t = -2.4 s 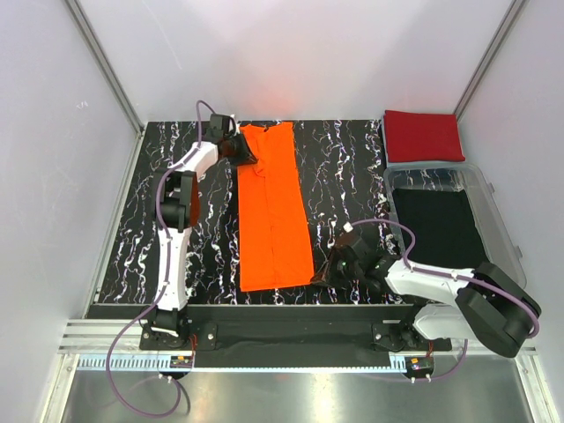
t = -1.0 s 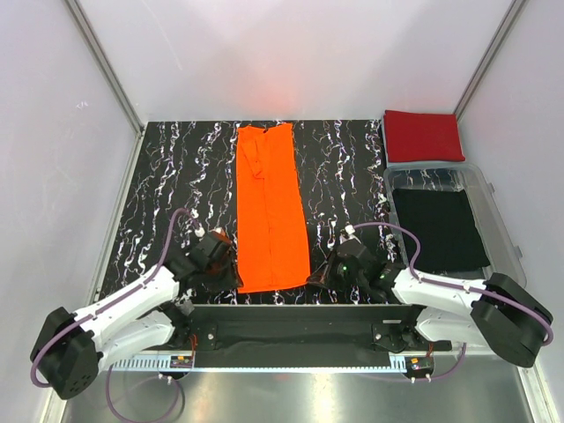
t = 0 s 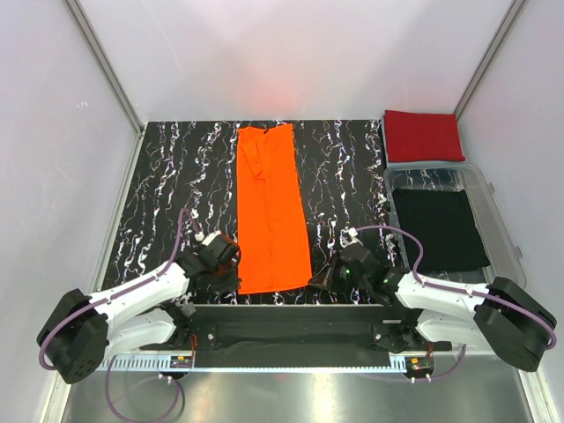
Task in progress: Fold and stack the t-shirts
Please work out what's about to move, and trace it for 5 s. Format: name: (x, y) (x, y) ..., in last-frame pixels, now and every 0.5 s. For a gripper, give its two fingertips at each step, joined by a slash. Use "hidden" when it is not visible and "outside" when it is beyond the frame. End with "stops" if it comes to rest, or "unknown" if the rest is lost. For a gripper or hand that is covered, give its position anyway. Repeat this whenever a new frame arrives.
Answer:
orange t-shirt: (271, 212) (271, 211) (271, 195) (270, 186) (270, 183) (270, 180) stops
robot's left gripper: (238, 285)/(238, 285) (248, 269)/(248, 269) (245, 235)/(245, 235) (244, 203)/(244, 203) (244, 188)/(244, 188) (238, 183)/(238, 183) (235, 181)/(239, 179) (240, 192)/(243, 191) (245, 189)/(248, 188) (241, 182)/(243, 181) (236, 179)/(242, 177)
robot's right gripper: (310, 282)/(310, 282) (304, 270)/(304, 270) (300, 229)/(300, 229) (300, 199)/(300, 199) (303, 184)/(303, 184) (297, 177)/(297, 177) (297, 178)/(298, 178) (302, 183)/(304, 183) (299, 182)/(300, 182) stops

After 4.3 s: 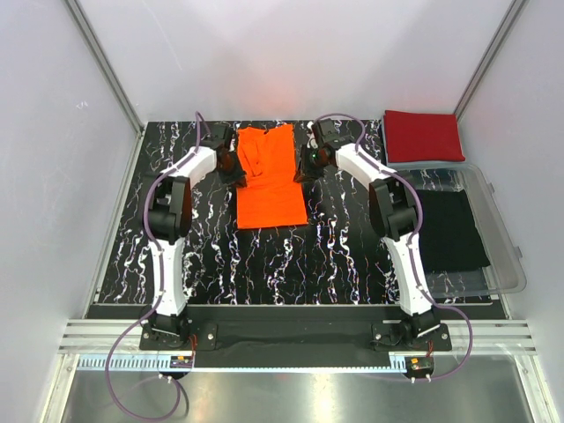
orange t-shirt: (270, 180) (269, 178) (269, 177) (269, 177) (269, 177) (271, 184) (278, 200) (285, 216) stops
robot's left gripper: (243, 185)/(245, 184) (240, 181)/(244, 179) (230, 184)/(236, 181) (236, 216)/(243, 213) (239, 219)/(241, 218) (242, 226)/(242, 226) (241, 257)/(244, 256) (249, 240)/(253, 239) (258, 222)/(261, 221) (257, 218)/(259, 217) (250, 207)/(258, 205)
robot's right gripper: (296, 180)/(297, 181) (296, 182)/(298, 182) (302, 184)/(307, 185) (305, 202)/(312, 204) (301, 211)/(308, 213) (306, 227)/(306, 227) (317, 266)/(317, 266) (321, 259)/(323, 259) (310, 231)/(310, 231) (318, 231)/(318, 231) (322, 229)/(329, 230)

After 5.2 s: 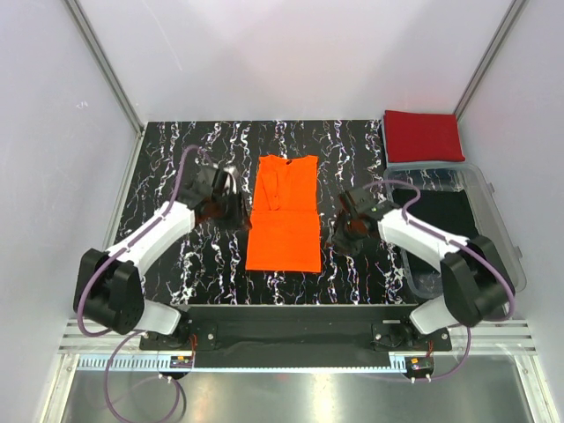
orange t-shirt: (285, 217) (285, 217) (285, 217) (285, 217) (287, 218) (291, 221) (292, 217) (289, 204) (291, 190) (295, 182) (295, 180)
robot's left gripper: (243, 227)/(251, 225) (241, 259)/(251, 257) (242, 267)/(251, 264) (243, 267)/(250, 265) (247, 267)/(250, 267) (256, 260)/(256, 260) (261, 240)/(261, 240) (260, 182)/(260, 182) (276, 151)/(276, 151) (277, 143)/(279, 143) (257, 154)/(264, 153)
robot's right gripper: (326, 247)/(337, 252) (322, 267)/(332, 275) (317, 266)/(325, 272) (319, 269)/(319, 269) (320, 269)/(320, 269) (331, 270)/(331, 270) (334, 257)/(334, 257) (325, 200)/(325, 200) (329, 183)/(329, 183) (333, 169)/(336, 170) (328, 172)/(342, 178)

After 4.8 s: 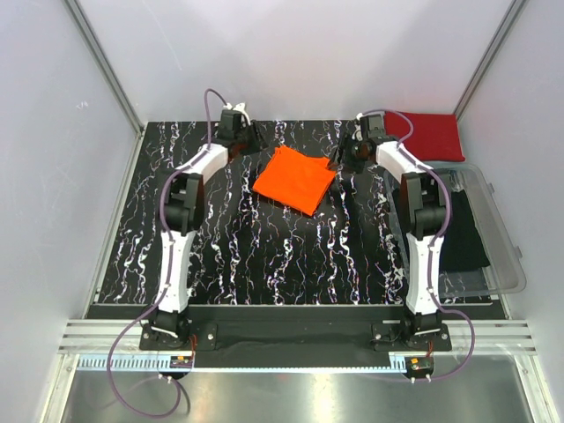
orange t-shirt: (295, 180) (294, 180) (293, 181) (284, 202) (276, 216) (277, 220) (291, 232) (294, 235) stops
robot's left gripper: (260, 148)/(267, 146) (258, 179)/(265, 177) (263, 194)/(263, 194) (262, 224)/(262, 224) (251, 244)/(251, 244) (251, 244)/(251, 244) (259, 251)/(259, 251) (256, 224)/(265, 224) (264, 202)/(273, 205) (270, 204)/(277, 208) (270, 202)/(277, 206)
robot's right gripper: (329, 166)/(341, 171) (320, 189)/(334, 195) (314, 209)/(323, 213) (325, 233)/(325, 233) (321, 233)/(332, 237) (302, 238)/(310, 239) (322, 259)/(322, 259) (322, 238)/(333, 240) (328, 215)/(340, 216) (325, 218)/(334, 217) (327, 215)/(330, 215)

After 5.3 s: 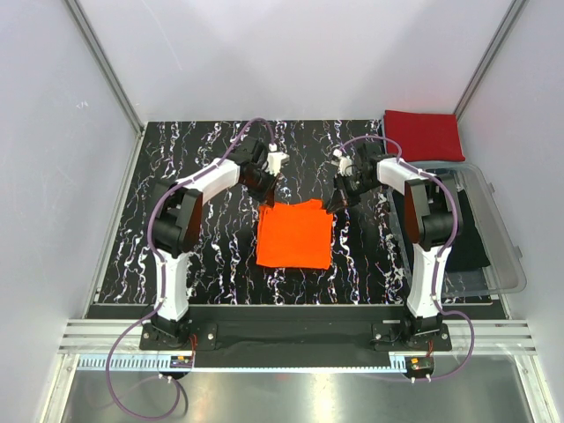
orange t-shirt: (294, 234) (282, 219) (270, 204) (259, 197) (247, 191) (237, 187) (239, 190) (246, 199) (245, 205) (245, 203) (255, 213)
robot's left gripper: (273, 205)/(273, 205) (259, 180)/(259, 180) (236, 174)/(236, 174) (223, 179)/(223, 179) (221, 170)/(221, 170) (200, 170)/(200, 170) (201, 175)/(201, 175) (211, 176)/(211, 176) (207, 190)/(207, 190) (214, 185)/(214, 185) (229, 184)/(229, 184)
robot's right gripper: (328, 212)/(328, 212) (313, 197)/(313, 197) (301, 176)/(301, 176) (290, 180)/(299, 180) (282, 196)/(292, 197) (272, 201)/(279, 202) (271, 193)/(272, 194) (286, 219)/(286, 219) (278, 212)/(288, 215) (285, 184)/(293, 187) (282, 205)/(288, 207)

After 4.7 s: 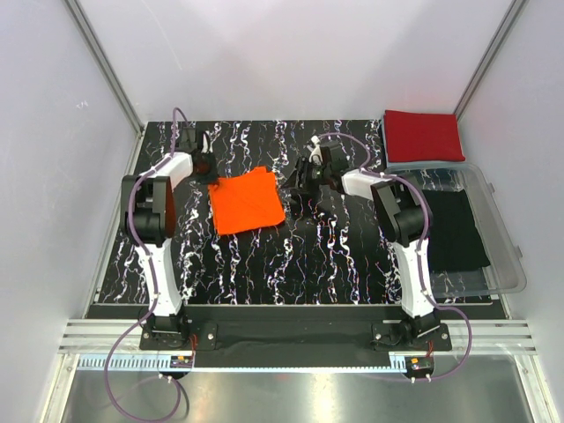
orange t-shirt: (246, 202) (260, 219) (270, 232) (274, 238) (275, 238) (274, 237) (272, 236) (265, 225) (258, 213) stops
robot's left gripper: (219, 182)/(219, 182) (235, 190)/(235, 190) (253, 209)/(253, 209) (255, 214)/(255, 214) (254, 205)/(254, 205) (255, 206)/(255, 206) (254, 204)/(254, 204) (235, 182)/(235, 182) (227, 187)/(227, 187) (222, 183)/(229, 181) (226, 182)/(231, 180)
robot's right gripper: (282, 189)/(290, 191) (291, 221)/(291, 221) (308, 250)/(310, 251) (310, 223)/(319, 224) (309, 221)/(319, 220) (305, 220)/(312, 218) (307, 220)/(307, 220) (300, 197)/(300, 197) (290, 193)/(294, 192) (292, 197)/(303, 196) (281, 216)/(291, 217)

